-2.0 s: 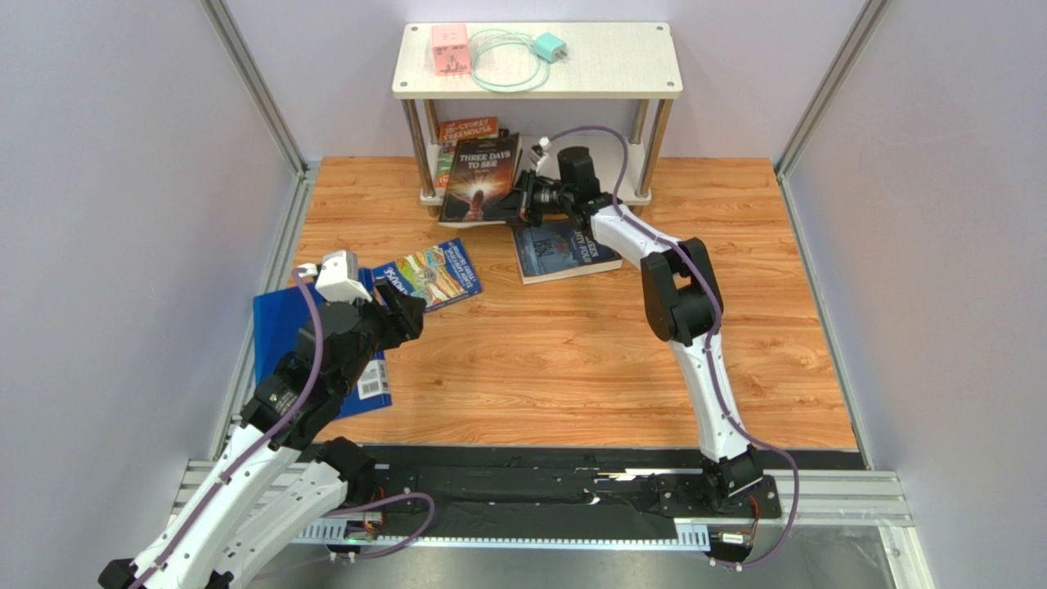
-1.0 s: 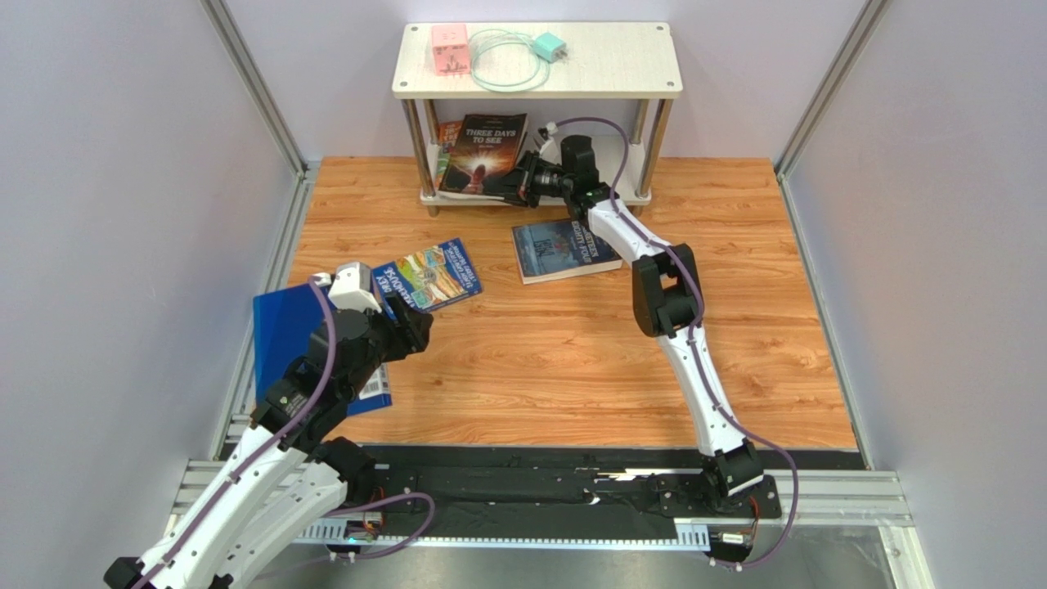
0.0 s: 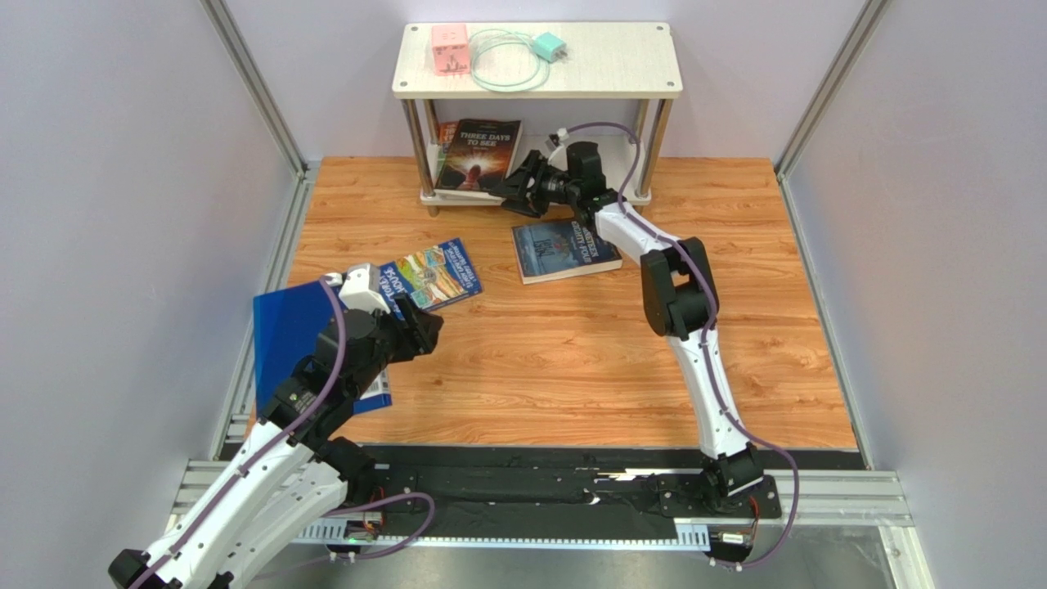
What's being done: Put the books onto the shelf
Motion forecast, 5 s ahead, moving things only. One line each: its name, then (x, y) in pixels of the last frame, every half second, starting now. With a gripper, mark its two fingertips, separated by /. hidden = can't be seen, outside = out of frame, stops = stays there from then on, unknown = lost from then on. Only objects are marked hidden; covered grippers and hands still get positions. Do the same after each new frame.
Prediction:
robot's left gripper: (412, 323)/(440, 318) (415, 326)/(443, 321) (422, 320)/(450, 316) (462, 245)/(489, 243) (490, 220)/(511, 220) (489, 220)/(506, 219) (496, 208)/(513, 207) (505, 192)/(522, 192) (489, 225)/(508, 226) (518, 226)/(518, 226) (519, 228)/(519, 228)
robot's right gripper: (493, 192)/(503, 204) (498, 187)/(501, 191) (499, 175)/(501, 178) (525, 222)/(532, 226) (559, 238)/(567, 240) (571, 242)/(580, 245) (573, 242)/(582, 245) (573, 247)/(582, 250) (570, 261)/(590, 269) (573, 285)/(593, 304) (568, 270)/(583, 292)

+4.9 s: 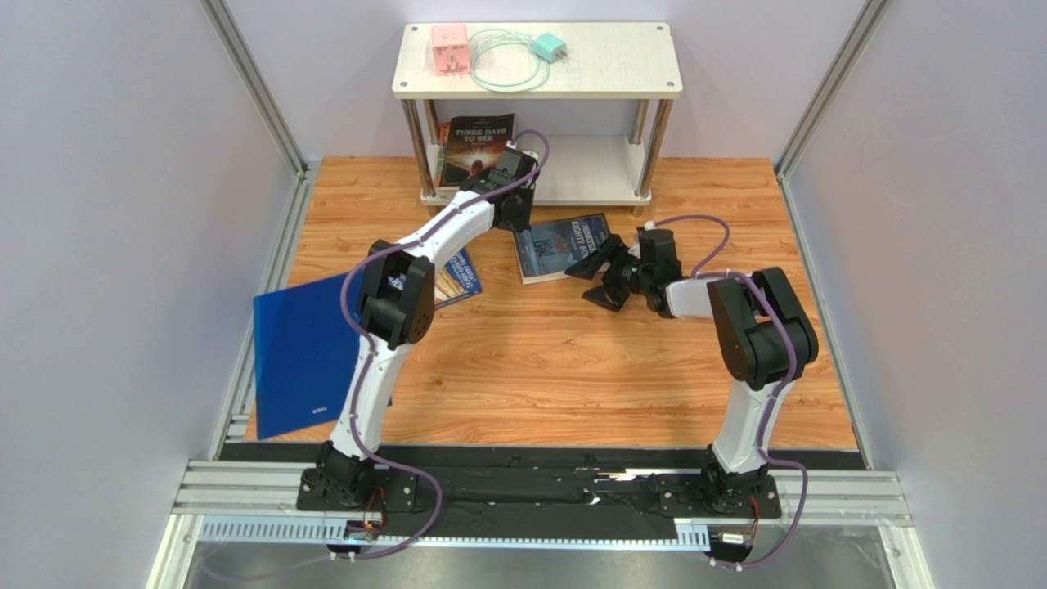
blue Nineteen Eighty-Four book: (566, 247) (566, 247) (566, 247) (567, 248) (564, 251) (551, 260) (542, 278) (536, 280) (531, 281) stops
robot's left gripper: (520, 227)/(520, 227) (525, 230)/(525, 230) (538, 247)/(538, 247) (566, 268)/(566, 268) (566, 269)/(566, 269) (570, 275)/(570, 275) (538, 302)/(538, 302) (498, 316)/(498, 316) (499, 312)/(499, 312) (501, 315)/(501, 315) (460, 300)/(502, 306)
robot's right gripper: (567, 271)/(584, 293) (569, 263)/(583, 285) (584, 258)/(596, 282) (595, 255)/(605, 278) (589, 242)/(599, 262) (568, 232)/(579, 249) (554, 243)/(567, 258) (553, 260)/(568, 273) (547, 266)/(560, 277) (528, 275)/(532, 277) (535, 284)/(537, 285)

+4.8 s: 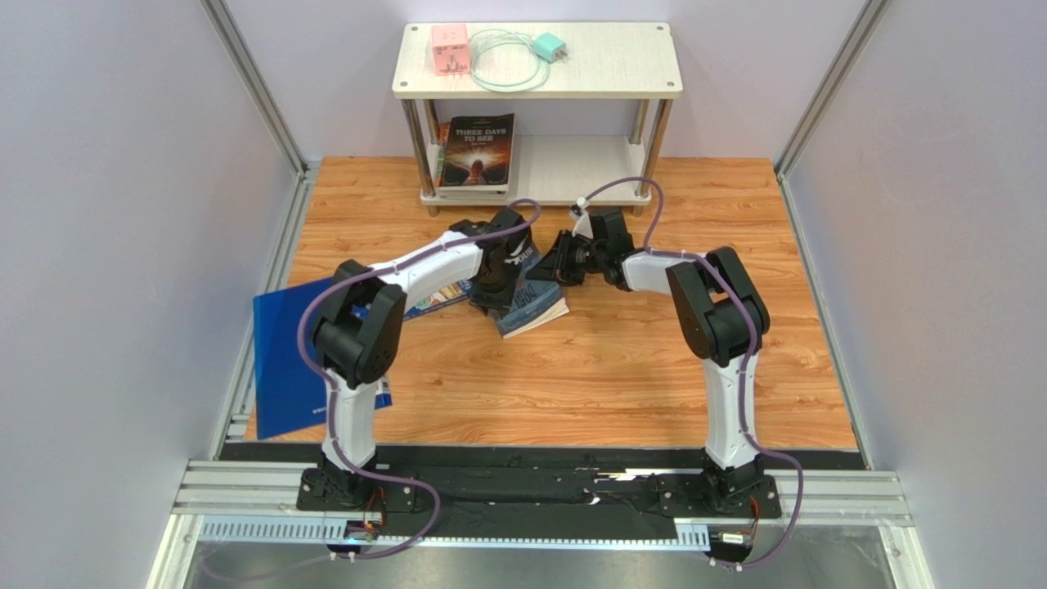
blue Nineteen Eighty-Four book: (522, 290) (526, 275) (525, 263) (537, 260) (542, 253) (546, 247) (564, 247) (557, 252) (544, 223) (508, 193) (483, 176)
robot's left gripper: (488, 312)/(502, 315) (459, 288)/(500, 287) (488, 276)/(519, 275) (521, 260)/(524, 259) (522, 242)/(525, 242) (534, 244)/(537, 244) (552, 242)/(555, 243) (520, 214)/(540, 213) (397, 249)/(427, 242) (375, 272)/(405, 264) (374, 289)/(404, 282)
robot's right gripper: (530, 278)/(532, 279) (540, 276)/(542, 277) (542, 254)/(542, 255) (543, 263)/(549, 266) (558, 276)/(581, 277) (570, 290)/(586, 287) (576, 291)/(585, 288) (579, 288)/(580, 289) (558, 251)/(559, 252) (524, 213)/(525, 215) (496, 203)/(497, 205)

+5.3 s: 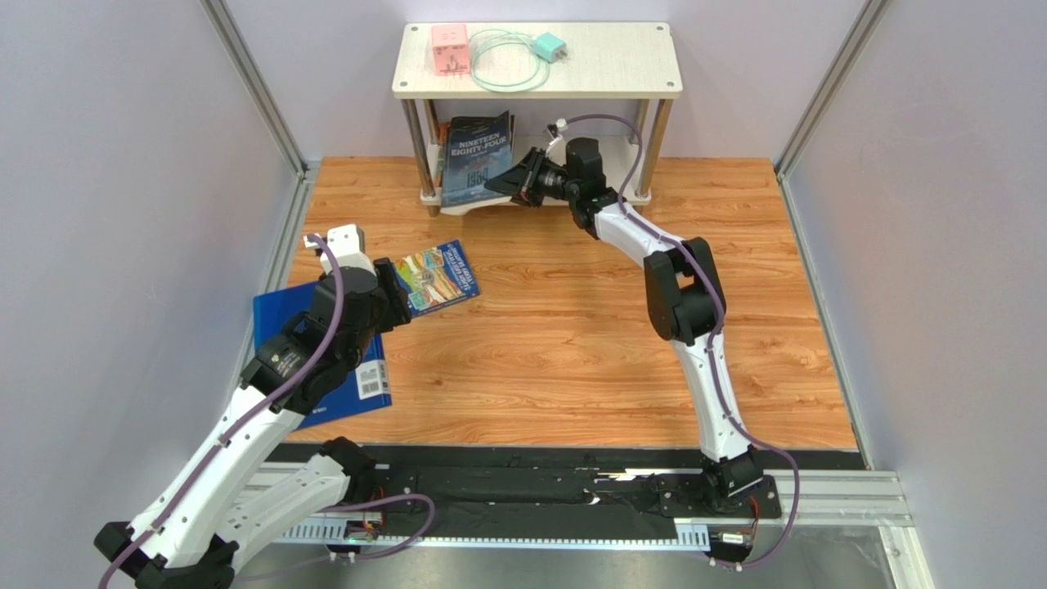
robot's left gripper: (375, 297)/(405, 291) (379, 303)/(407, 298) (383, 306)/(410, 301) (386, 313)/(412, 308) (394, 315)/(417, 311) (394, 315)/(417, 311) (416, 300)/(416, 300) (437, 237)/(437, 237) (433, 223)/(433, 223) (438, 213)/(438, 213) (438, 204)/(438, 204)
robot's right gripper: (489, 187)/(491, 188) (480, 163)/(490, 174) (488, 194)/(499, 206) (489, 201)/(498, 209) (484, 185)/(492, 194) (484, 190)/(493, 198) (498, 187)/(508, 195) (508, 166)/(521, 174) (507, 159)/(520, 167) (498, 166)/(511, 174) (494, 173)/(506, 179)

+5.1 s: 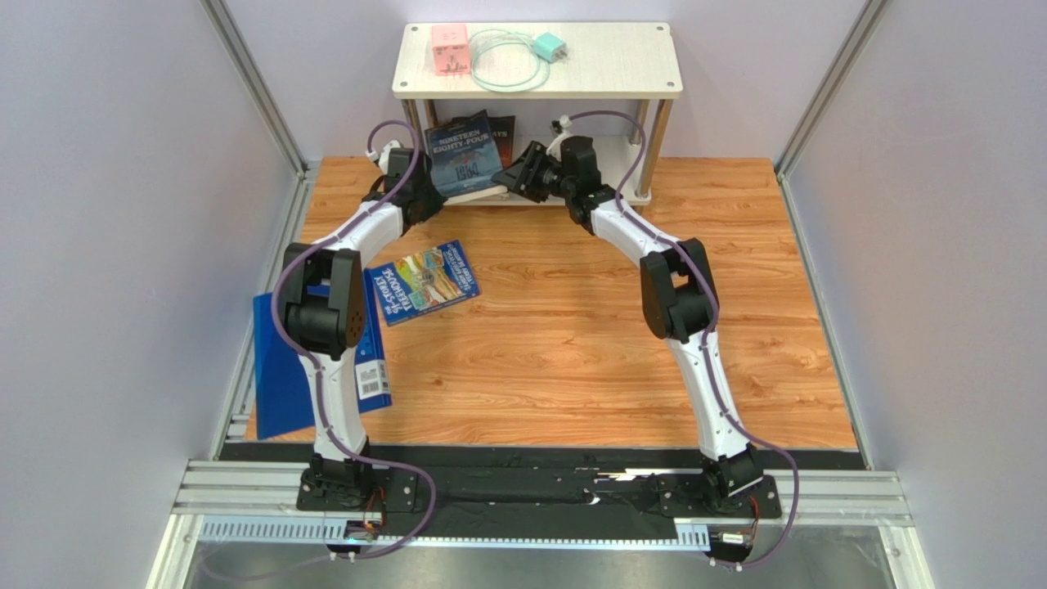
blue Nineteen Eighty-Four book: (465, 159) (466, 157) (474, 158) (475, 155) (478, 150) (478, 149) (478, 151) (479, 151) stops
robot's left gripper: (438, 204)/(438, 204) (438, 204)/(438, 204) (441, 205)/(441, 205) (441, 202)/(441, 202) (442, 186)/(442, 186) (443, 193)/(443, 193) (447, 199)/(447, 199) (456, 202)/(456, 202) (457, 194)/(457, 194) (472, 208)/(472, 208) (469, 194)/(469, 194)
robot's right gripper: (495, 180)/(505, 186) (499, 184)/(500, 185) (503, 190)/(505, 191) (498, 199)/(513, 207) (501, 196)/(514, 201) (503, 203)/(515, 207) (503, 203)/(514, 207) (502, 203)/(515, 207) (505, 206)/(518, 210) (515, 213)/(527, 218) (517, 215)/(530, 220)

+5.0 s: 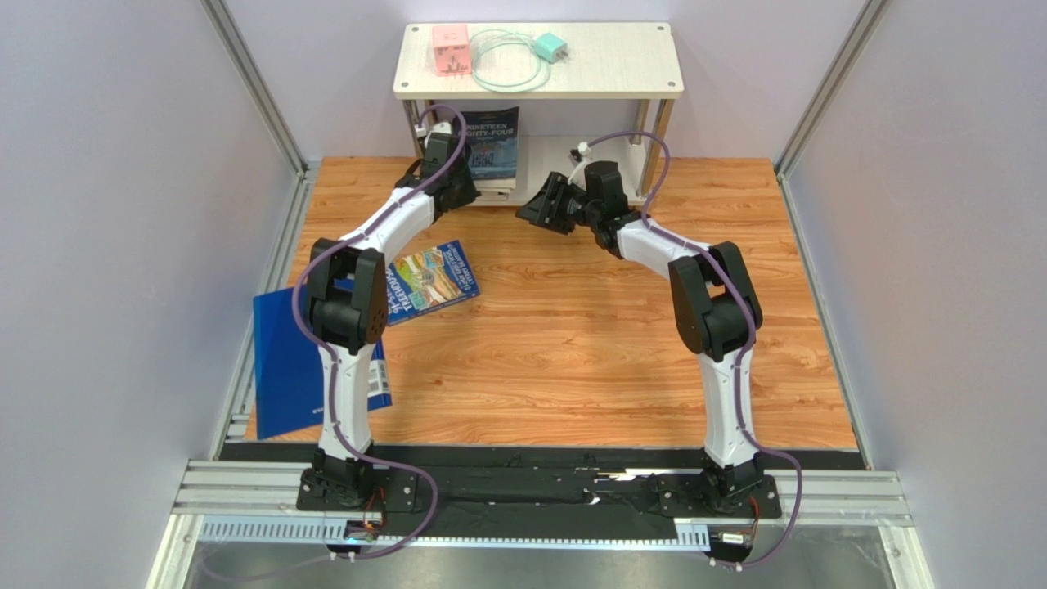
robot's left gripper: (469, 194)/(469, 194) (463, 217)/(463, 217) (436, 232)/(436, 232) (417, 234)/(417, 234) (411, 247)/(411, 247) (415, 265)/(415, 265) (414, 269)/(414, 269) (414, 274)/(414, 274) (412, 276)/(412, 276) (413, 294)/(413, 294) (391, 314)/(391, 314)
robot's right gripper: (517, 215)/(530, 220) (519, 215)/(531, 220) (523, 163)/(523, 163) (539, 170)/(539, 170) (531, 168)/(531, 168) (520, 155)/(520, 155) (519, 154)/(519, 154) (518, 154)/(518, 154) (516, 166)/(516, 166) (537, 178)/(540, 179) (459, 246)/(472, 248)

